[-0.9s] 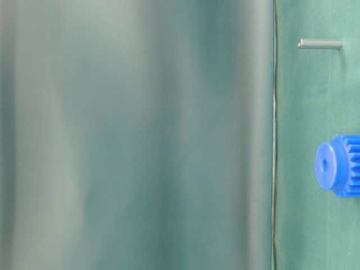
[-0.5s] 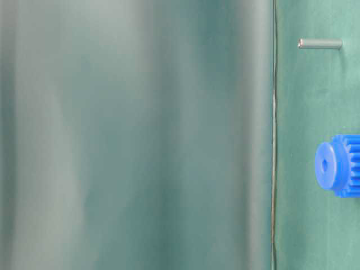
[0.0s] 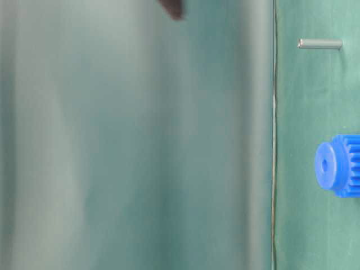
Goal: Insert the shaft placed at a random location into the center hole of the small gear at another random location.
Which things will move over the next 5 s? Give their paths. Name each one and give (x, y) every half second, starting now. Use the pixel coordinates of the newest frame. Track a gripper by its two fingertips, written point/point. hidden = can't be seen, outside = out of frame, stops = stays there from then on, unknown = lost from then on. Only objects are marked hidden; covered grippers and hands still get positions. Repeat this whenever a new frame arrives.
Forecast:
silver metal shaft: (320, 44) (320, 44) (320, 44) (320, 44) (301, 45) (275, 53) (278, 85) (285, 145) (287, 164) (307, 165) (325, 165)
black robot gripper: (179, 19)/(175, 17) (272, 40)/(259, 36) (307, 50)/(296, 45) (306, 50)/(300, 47) (285, 51)/(281, 49) (258, 58)/(256, 56) (260, 90)/(257, 88) (264, 151)/(262, 149) (266, 171)/(263, 168) (286, 172)/(283, 169) (305, 172)/(302, 169)

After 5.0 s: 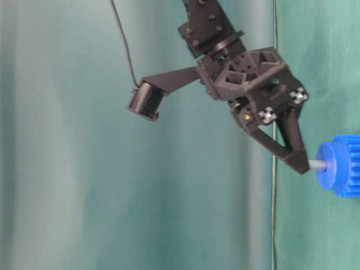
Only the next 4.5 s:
silver metal shaft: (325, 165) hidden hidden hidden (339, 166) stops
black robot gripper: (305, 172)/(302, 169) (316, 175)/(312, 171) (325, 178)/(318, 172) (331, 182)/(315, 169) (267, 182)/(258, 171) (245, 144)/(238, 135) (232, 78)/(224, 78) (223, 44)/(215, 50) stops

